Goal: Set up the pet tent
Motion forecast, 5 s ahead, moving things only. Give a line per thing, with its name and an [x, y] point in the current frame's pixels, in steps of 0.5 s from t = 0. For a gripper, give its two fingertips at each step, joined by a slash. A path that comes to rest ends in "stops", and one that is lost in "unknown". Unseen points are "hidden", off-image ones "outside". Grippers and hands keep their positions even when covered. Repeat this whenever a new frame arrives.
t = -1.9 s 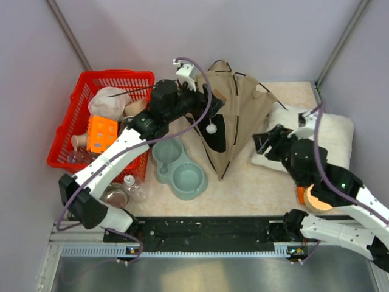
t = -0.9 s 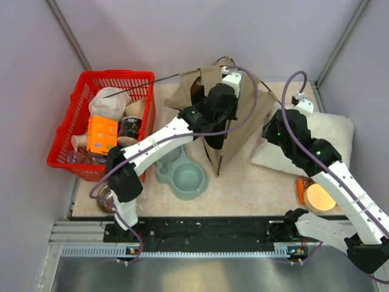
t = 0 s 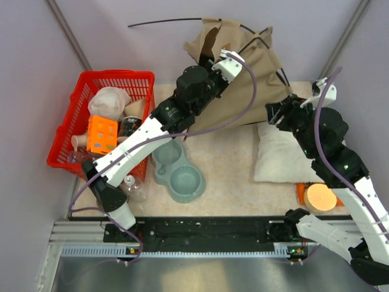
tan fabric pet tent with black poles: [235, 82] [231, 99] [231, 111] [237, 117] [251, 121] [254, 123] [247, 114] [231, 96] [226, 88] [226, 84] [226, 82]
robot's left gripper: [224, 70]/[224, 70] [223, 84]/[223, 84] [215, 105]/[215, 105] [215, 106]/[215, 106] [219, 103]/[219, 103] [223, 102]/[223, 102] [185, 87]/[204, 99] [187, 128]/[200, 137] [197, 142]/[208, 152] [211, 136]/[221, 148] [212, 135]/[220, 141]
robot's right gripper: [268, 103]/[280, 106] [269, 111]/[290, 114] [263, 161]/[282, 160] [266, 173]/[266, 173] [277, 173]/[277, 173] [267, 171]/[267, 171] [245, 156]/[246, 156] [222, 131]/[222, 131] [213, 117]/[213, 117] [206, 110]/[206, 110] [204, 107]/[204, 107]

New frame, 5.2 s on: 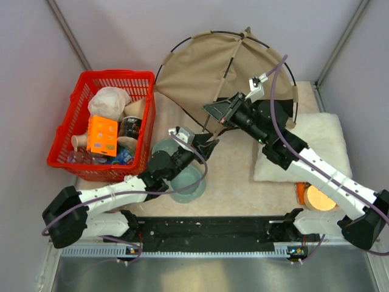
tan fabric pet tent with black poles: [226, 82] [226, 82] [230, 84] [231, 87] [231, 89] [230, 90] [225, 91] [223, 97] [221, 110] [226, 113] [229, 114]
robot's left gripper: [212, 135]/[218, 139] [212, 136]/[212, 136] [205, 139]/[205, 139] [205, 141]/[205, 141] [204, 140]/[204, 140] [204, 142]/[204, 142] [205, 142]/[205, 142] [202, 145]/[204, 147] [187, 125]/[197, 130] [192, 117]/[208, 122] [220, 112]/[229, 114]
robot's right gripper: [203, 107]/[203, 107] [205, 106]/[205, 106] [209, 105]/[209, 105] [208, 111]/[208, 111] [208, 108]/[208, 108] [208, 114]/[208, 114] [203, 118]/[203, 118] [203, 127]/[203, 127] [204, 159]/[213, 155] [214, 164]/[232, 156] [221, 163]/[238, 156]

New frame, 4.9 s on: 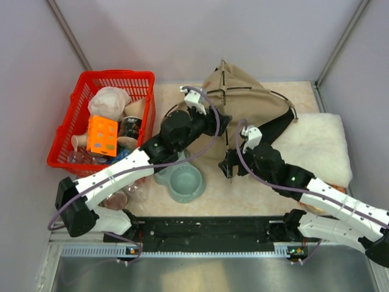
tan fabric pet tent with black poles: [229, 114] [229, 115] [227, 110] [234, 109] [232, 119] [220, 121] [217, 136] [219, 132] [226, 101] [227, 73] [229, 97]
robot's left gripper: [218, 113]/[230, 116] [223, 111]/[228, 112] [225, 106]/[225, 106] [221, 99]/[221, 99] [200, 101]/[200, 101] [200, 105]/[200, 105] [195, 97]/[203, 107] [174, 75]/[192, 91] [174, 74]/[192, 86] [170, 78]/[188, 89] [171, 85]/[190, 94]
robot's right gripper: [220, 164]/[237, 156] [239, 144]/[259, 140] [265, 117]/[288, 116] [271, 96]/[293, 89] [231, 113]/[241, 107] [230, 120]/[235, 117] [235, 117]/[235, 117] [246, 101]/[246, 101] [239, 75]/[239, 75] [239, 44]/[239, 44] [228, 69]/[228, 69]

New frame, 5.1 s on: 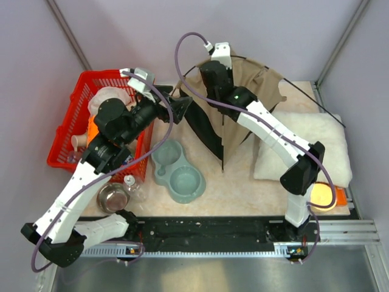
tan fabric pet tent with black poles: [230, 104] [226, 117] [227, 116] [226, 116] [222, 112] [226, 101] [231, 90] [232, 83] [230, 91] [228, 99] [221, 95]
robot's left gripper: [173, 88]/[191, 97] [185, 105]/[201, 111] [204, 105]/[220, 106] [204, 104]/[212, 104] [211, 98]/[211, 98] [209, 91]/[209, 91] [205, 80]/[205, 80] [206, 72]/[206, 72] [203, 75]/[203, 75] [200, 80]/[200, 80] [195, 71]/[196, 72]
robot's right gripper: [225, 77]/[225, 77] [218, 91]/[233, 90] [243, 88]/[261, 90] [249, 94]/[267, 95] [249, 95]/[268, 95] [270, 97]/[297, 91] [258, 122]/[282, 111] [259, 130]/[271, 124] [245, 131]/[264, 123] [247, 129]/[268, 124] [244, 136]/[244, 136]

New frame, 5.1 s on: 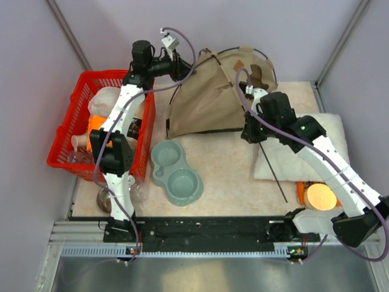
tan fabric pet tent with black poles: [220, 94] [216, 96] [216, 96] [218, 97] [226, 100] [226, 96] [226, 96] [226, 96] [226, 96] [225, 94] [221, 87]
robot's left gripper: [194, 68]/[196, 71] [193, 64]/[196, 67] [188, 68]/[194, 72] [185, 84]/[191, 86] [191, 93]/[198, 95] [191, 97]/[198, 97] [204, 112]/[213, 112] [206, 110]/[215, 111] [199, 114]/[209, 116] [200, 122]/[210, 124] [212, 126]/[224, 133]
robot's right gripper: [242, 136]/[242, 136] [240, 126]/[255, 124] [244, 136]/[256, 133] [241, 143]/[241, 143] [248, 149]/[249, 149] [229, 141]/[229, 141] [218, 129]/[224, 131] [225, 143]/[245, 141] [233, 187]/[240, 184] [234, 189]/[234, 189] [227, 164]/[227, 164]

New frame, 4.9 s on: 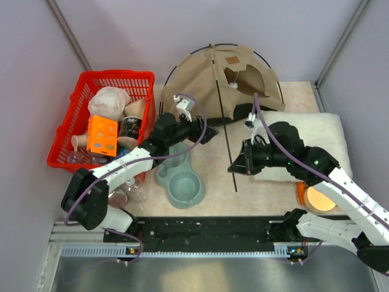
tan fabric pet tent with black poles: [222, 87] [220, 85] [220, 85] [221, 85] [219, 83] [219, 83] [219, 83] [218, 80] [215, 82] [212, 79] [211, 77]
robot's left gripper: [207, 127]/[218, 131] [211, 120]/[223, 130] [210, 115]/[223, 125] [213, 107]/[225, 118] [216, 101]/[229, 112] [222, 105]/[222, 105] [220, 109]/[220, 109] [217, 115]/[217, 115] [214, 128]/[214, 128] [210, 133]/[210, 133] [207, 136]/[207, 136]
robot's right gripper: [229, 169]/[229, 169] [224, 160]/[224, 160] [223, 161]/[223, 161] [223, 161]/[223, 161] [222, 160]/[222, 160] [222, 159]/[222, 159] [229, 150]/[229, 150] [225, 145]/[225, 145] [215, 137]/[215, 137] [202, 125]/[202, 125] [195, 117]/[195, 117]

